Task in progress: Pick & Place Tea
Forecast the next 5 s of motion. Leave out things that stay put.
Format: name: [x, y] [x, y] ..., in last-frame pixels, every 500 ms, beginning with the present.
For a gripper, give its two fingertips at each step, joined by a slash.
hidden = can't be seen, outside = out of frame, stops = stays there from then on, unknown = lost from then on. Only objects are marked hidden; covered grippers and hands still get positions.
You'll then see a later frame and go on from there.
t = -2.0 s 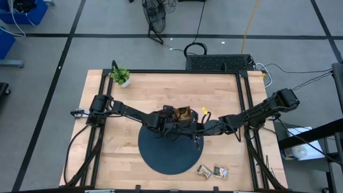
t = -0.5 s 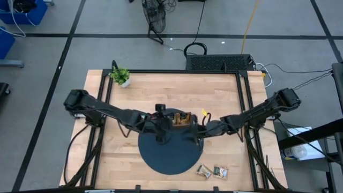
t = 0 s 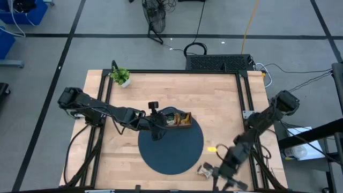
beige tea packet: [204, 172] [204, 170] hidden hidden hidden hidden hidden hidden [205, 153] [200, 152] [194, 150]
printed tea packet: hidden [220, 172] hidden hidden hidden hidden [229, 173] stops
robot's left gripper: [167, 117]/[167, 118] [174, 117]/[174, 118] [180, 115]/[180, 117] [180, 115]/[181, 116] [180, 115]/[181, 116] [180, 115]/[181, 116] [181, 115]/[181, 116] [181, 115]/[181, 116] [181, 115]/[181, 116] [182, 117]/[183, 119] [180, 129]/[180, 130]
robot's right gripper: outside outside/[199, 190] [203, 182]/[203, 178] [207, 179]/[208, 176] [212, 169]/[213, 166] [215, 169]/[218, 161] [216, 165]/[219, 158] [217, 164]/[220, 158] [223, 162]/[224, 160] [200, 160]/[200, 160] [191, 148]/[191, 148]

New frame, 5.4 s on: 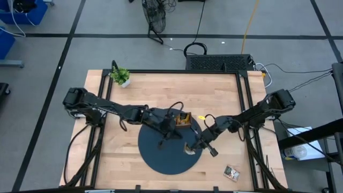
robot's left gripper: [183, 137]/[182, 138] [188, 139]/[186, 145] [190, 142]/[186, 149] [187, 146]/[186, 148] [188, 146]/[185, 150] [185, 149]/[183, 153] [182, 145]/[179, 149] [177, 140]/[174, 144] [173, 143]/[170, 146] [171, 152]/[167, 155] [174, 147]/[169, 151]
robot's right gripper: [189, 150]/[189, 150] [190, 153]/[190, 153] [189, 151]/[189, 151] [190, 152]/[190, 152] [191, 153]/[191, 153] [191, 153]/[191, 153] [190, 153]/[190, 153] [189, 151]/[189, 151] [184, 155]/[184, 155] [175, 150]/[175, 150] [172, 144]/[172, 144]

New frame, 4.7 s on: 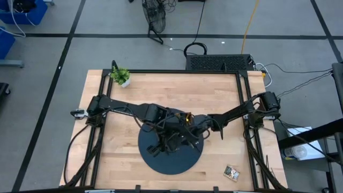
beige tea packet: hidden hidden [168, 122] hidden [173, 127] [177, 137] [183, 149] [184, 151] [181, 143] [178, 129] [177, 125]
robot's left gripper: [171, 152]/[168, 155] [181, 139]/[177, 143] [176, 133]/[172, 136] [176, 129]/[173, 133] [170, 130]/[167, 134] [165, 136]/[160, 139] [176, 126]/[173, 130] [176, 143]/[172, 147] [173, 137]/[169, 140] [169, 122]/[167, 123] [176, 113]/[175, 114]
robot's right gripper: [173, 147]/[173, 147] [172, 138]/[172, 138] [171, 122]/[171, 122] [170, 119]/[169, 119] [170, 126]/[170, 126] [177, 139]/[177, 139] [184, 153]/[184, 153] [183, 150]/[183, 150] [183, 148]/[183, 148] [175, 127]/[175, 127] [175, 123]/[175, 123]

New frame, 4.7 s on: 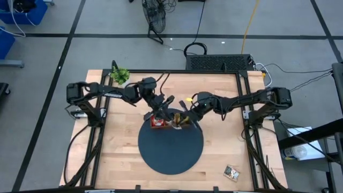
beige tea packet: [176, 124] [177, 125] [178, 126] [178, 126] [179, 127] [182, 132] [183, 132] [185, 137] [178, 137] [170, 133] [169, 131]
robot's left gripper: [171, 121]/[169, 122] [174, 119]/[172, 120] [175, 121]/[171, 125] [176, 121]/[173, 124] [177, 122]/[177, 123] [173, 127]/[171, 129] [176, 126]/[172, 131] [172, 125]/[168, 131] [171, 121]/[167, 127] [166, 130]/[162, 135] [168, 126]/[164, 132]
robot's right gripper: [176, 126]/[176, 126] [176, 125]/[176, 125] [177, 126]/[177, 126] [177, 127]/[177, 127] [177, 127]/[177, 127] [182, 134]/[182, 134] [182, 134]/[182, 134] [184, 136]/[184, 136] [178, 139]/[178, 139] [169, 134]/[169, 134] [166, 131]/[165, 131]

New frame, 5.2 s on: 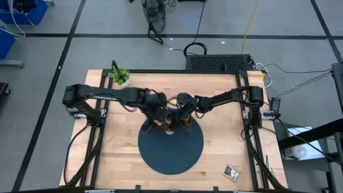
beige tea packet: [169, 130] [169, 120] [170, 117] [171, 115] [172, 115] [173, 115] [174, 115] [174, 115] [174, 115] [175, 115] hidden
robot's left gripper: [166, 123]/[162, 129] [163, 117]/[160, 123] [163, 118]/[160, 124] [162, 118]/[160, 124] [162, 118]/[160, 124] [164, 113]/[161, 119] [169, 112]/[166, 117] [171, 111]/[168, 117] [173, 109]/[170, 114] [174, 107]/[173, 108] [174, 113]/[173, 114]
robot's right gripper: [167, 130]/[167, 130] [165, 120]/[165, 120] [169, 117]/[169, 116] [168, 117]/[168, 113] [170, 115]/[169, 108] [183, 121]/[183, 114] [186, 127]/[186, 120] stops

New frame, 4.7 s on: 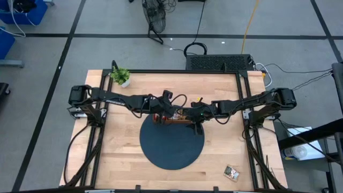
printed tea packet: [232, 173] [232, 173] [232, 173] [232, 173] [232, 173] [232, 173] [232, 173] [232, 173] hidden [212, 129] [208, 119]
robot's left gripper: [174, 106]/[174, 107] [175, 118]/[175, 118] [174, 118]/[174, 118] [174, 122]/[174, 122] [174, 117]/[174, 118] [176, 119]/[176, 120] [177, 118]/[177, 120] [175, 121]/[175, 123] [177, 123]/[177, 124] [177, 123]/[177, 124] [176, 126]/[176, 127]
robot's right gripper: [185, 126]/[184, 120] [185, 126]/[185, 120] [185, 126]/[186, 120] [185, 126]/[185, 120] [185, 126]/[185, 120] [184, 126]/[185, 120] [189, 139]/[189, 135] [220, 173]/[224, 170] [234, 179]/[234, 179] [207, 150]/[207, 150] [202, 132]/[202, 132]

